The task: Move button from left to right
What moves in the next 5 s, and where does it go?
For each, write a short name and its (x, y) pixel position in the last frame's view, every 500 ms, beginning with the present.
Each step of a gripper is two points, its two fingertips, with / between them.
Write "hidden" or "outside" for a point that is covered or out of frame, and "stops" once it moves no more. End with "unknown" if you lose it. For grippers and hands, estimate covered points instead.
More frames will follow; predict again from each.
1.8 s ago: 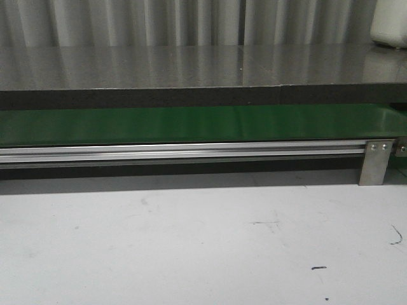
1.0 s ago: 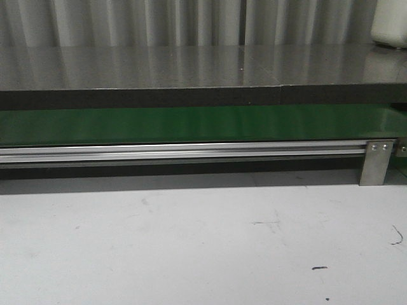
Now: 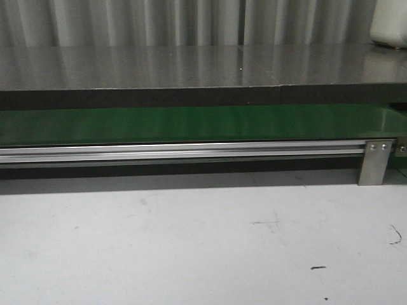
black push button with orange cap: hidden (1, 114) (7, 117) (26, 120) (53, 120) (82, 119) (110, 118) (138, 118) (167, 117) (195, 116) (222, 115)

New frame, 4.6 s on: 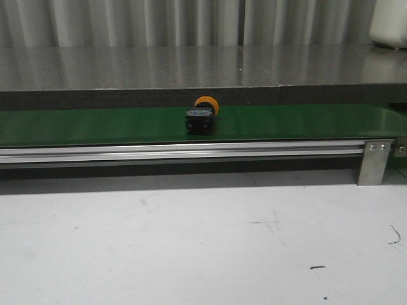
black push button with orange cap: (202, 116) (228, 115) (256, 114) (283, 113) (311, 112) (332, 106) (342, 95) hidden hidden hidden hidden
black gripper: outside outside outside outside outside (310, 103)/(355, 106) (324, 100)/(355, 100) outside outside outside outside

